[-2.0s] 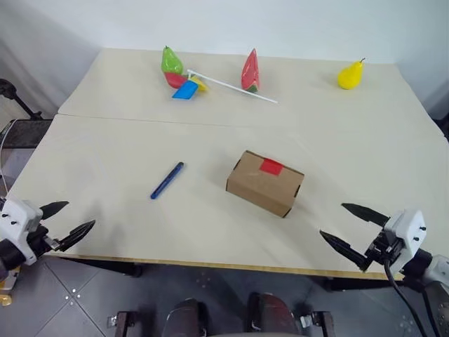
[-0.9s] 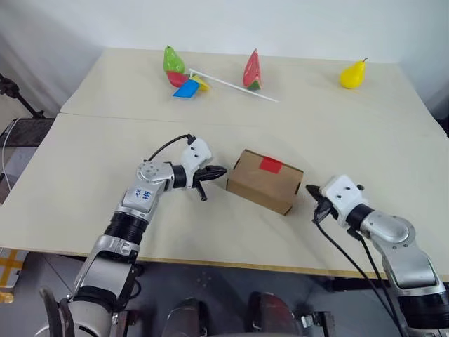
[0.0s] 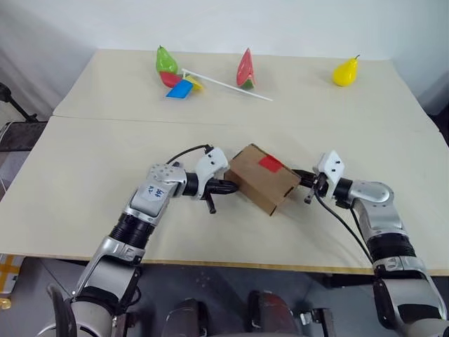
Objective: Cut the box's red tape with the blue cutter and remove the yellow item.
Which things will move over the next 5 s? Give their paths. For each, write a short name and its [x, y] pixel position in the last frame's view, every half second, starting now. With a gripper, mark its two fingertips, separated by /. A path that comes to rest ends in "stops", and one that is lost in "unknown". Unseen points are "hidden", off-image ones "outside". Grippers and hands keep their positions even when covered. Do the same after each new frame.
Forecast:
cardboard box with red tape: [262, 178] [265, 182] [262, 182] [264, 182] [267, 183] [270, 183] [276, 185] [272, 184] [276, 185] stops
blue cutter: [163, 180] [163, 180] [161, 182] [164, 181] [166, 180] [170, 179] [175, 177] [203, 229] [229, 242] [230, 244] [231, 245]
left gripper: [237, 185]/[238, 188] [246, 199]/[246, 201] [203, 159]/[208, 167] [168, 163]/[180, 177] [147, 170]/[165, 186] [149, 175]/[170, 190] [168, 181]/[171, 185] [194, 224]/[193, 230] [217, 235]/[216, 242] [219, 238]/[218, 245] [220, 239]/[219, 245]
right gripper: [291, 170]/[290, 173] [292, 180]/[291, 183] [323, 161]/[314, 175] [318, 167]/[308, 196] [306, 183]/[298, 223] [303, 193]/[293, 234] [314, 200]/[300, 239] [274, 218]/[269, 264] [257, 243]/[256, 250] [248, 242]/[248, 245] [241, 238]/[241, 241]

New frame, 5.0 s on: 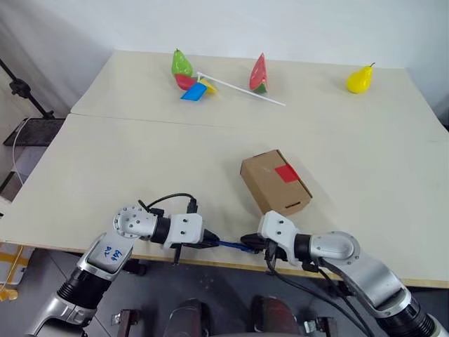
blue cutter: [231, 245] [230, 246] [229, 248] [229, 247] [231, 246] [232, 247] [233, 247] [232, 248] [234, 252] [240, 241] [242, 240]
left gripper: [220, 239]/[219, 245] [221, 238]/[221, 247] [224, 236]/[223, 253] [225, 239]/[224, 249] [226, 241]/[226, 249] [228, 243]/[227, 250] [228, 243]/[227, 251] [227, 244]/[227, 251] [227, 247]/[225, 254] [234, 237]/[234, 244] [234, 234]/[233, 242]
right gripper: [241, 238]/[241, 241] [244, 239]/[244, 242] [251, 243]/[251, 245] [250, 244]/[250, 247] [243, 242]/[244, 245] [242, 240]/[242, 243] [245, 245]/[245, 248] [242, 250]/[242, 253] [269, 234]/[259, 249] [254, 240]/[241, 250] [248, 239]/[246, 243]

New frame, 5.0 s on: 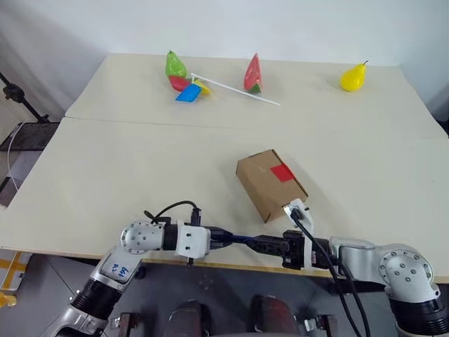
cardboard box with red tape: [271, 185] [269, 185] [276, 185] [281, 185] [286, 185] [286, 185] [288, 187] [292, 190] [292, 190] [292, 193] [292, 195]
blue cutter: [242, 240] [249, 238] [306, 178] [323, 149] [318, 154] [320, 161] [323, 164] [328, 171] [328, 174] [331, 182] [337, 190]
left gripper: [234, 234]/[233, 242] [209, 225]/[210, 243] [245, 166]/[245, 172] [273, 155]/[273, 158] [280, 164]/[280, 167] [283, 167]/[283, 170] [288, 173]/[288, 176] [295, 177]/[295, 180] [296, 180]/[296, 183] [297, 186]/[297, 188] [297, 188]/[297, 191]
right gripper: [248, 239]/[246, 243] [264, 237]/[261, 242] [326, 177]/[323, 183] [336, 148]/[333, 152] [329, 154]/[327, 158] [332, 161]/[330, 165] [334, 161]/[333, 166] [342, 172]/[340, 177] [342, 180]/[341, 185] [348, 194]/[346, 199] [356, 209]/[355, 213]

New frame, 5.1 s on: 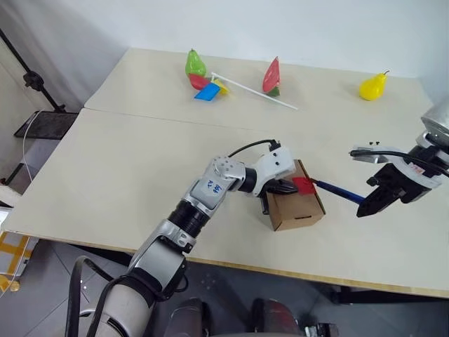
cardboard box with red tape: [292, 195] [291, 194] [289, 193] [285, 191] [289, 190] [286, 189] stops
blue cutter: [338, 192] [341, 197] [337, 174] [326, 172] [305, 165] [299, 150] [322, 136] [306, 148] [289, 164] [273, 180] [262, 190]
left gripper: [297, 188]/[297, 191] [296, 187]/[296, 190] [294, 185]/[294, 188] [272, 189]/[272, 192] [257, 205]/[257, 208] [269, 206]/[269, 209] [267, 183]/[267, 186] [248, 150]/[248, 153] [255, 158]/[251, 171] [263, 166]/[254, 190] [264, 176]/[256, 197]
right gripper: [358, 211]/[357, 216] [361, 220]/[360, 225] [354, 195]/[353, 200] [337, 193]/[336, 197] [313, 184]/[313, 188] [307, 170]/[306, 174] [330, 162]/[328, 166] [316, 177]/[314, 181] [302, 191]/[299, 195] [287, 205]/[284, 210] [277, 214]/[274, 219]

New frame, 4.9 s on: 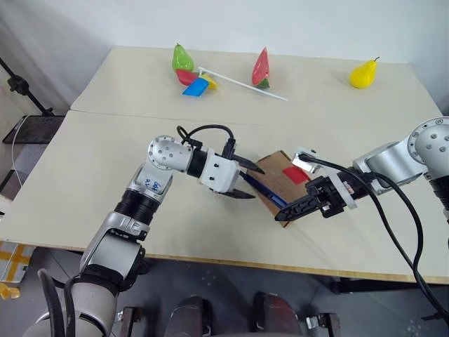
blue cutter: [262, 189] [262, 194] [252, 186] [253, 184] [255, 184] [256, 185] [311, 156] [323, 154] [322, 157] [323, 159] [328, 171]
left gripper: [265, 173]/[256, 197] [257, 187]/[255, 194] [239, 180]/[238, 188] [246, 179]/[244, 187] [248, 179]/[247, 187] [250, 180]/[248, 196] [241, 136]/[241, 143] [288, 168]/[288, 171] [284, 173]/[284, 176] [286, 176]/[286, 179] [288, 178]/[288, 181]
right gripper: [277, 214]/[274, 219] [278, 213]/[275, 218] [283, 206]/[279, 210] [261, 185]/[260, 188] [260, 184]/[259, 187] [260, 185]/[258, 188] [319, 155]/[318, 159] [332, 154]/[330, 159] [330, 156]/[328, 161] [330, 159]/[328, 163] [335, 169]/[333, 174]

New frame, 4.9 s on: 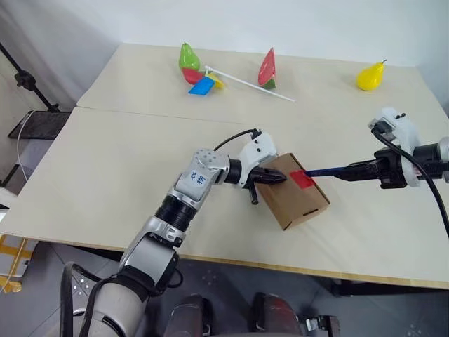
cardboard box with red tape: [291, 191] [293, 193] [294, 195] [291, 193] [290, 193] [287, 191] [281, 187] [272, 189] [257, 205] [252, 209] [252, 213]
blue cutter: [329, 171] [326, 168] [339, 190] [360, 176] [379, 178] [378, 188] [371, 192] [367, 195] [369, 196] stops
left gripper: [287, 177]/[287, 180] [294, 184]/[294, 187] [296, 188]/[296, 191] [281, 170]/[281, 173] [226, 169]/[226, 171] [223, 172]/[223, 175] [243, 181]/[243, 183] [249, 189]/[249, 191] [233, 206]/[233, 208] [226, 192]/[226, 194] [244, 193]/[244, 196]
right gripper: [335, 171]/[333, 176] [333, 164]/[332, 169] [342, 187]/[341, 192] [371, 174]/[369, 179] [387, 182]/[383, 185] [367, 182]/[359, 186] [325, 178]/[321, 181] [296, 192]/[294, 195] [281, 206]/[279, 209] [295, 196]/[283, 203] [294, 194]/[276, 201]

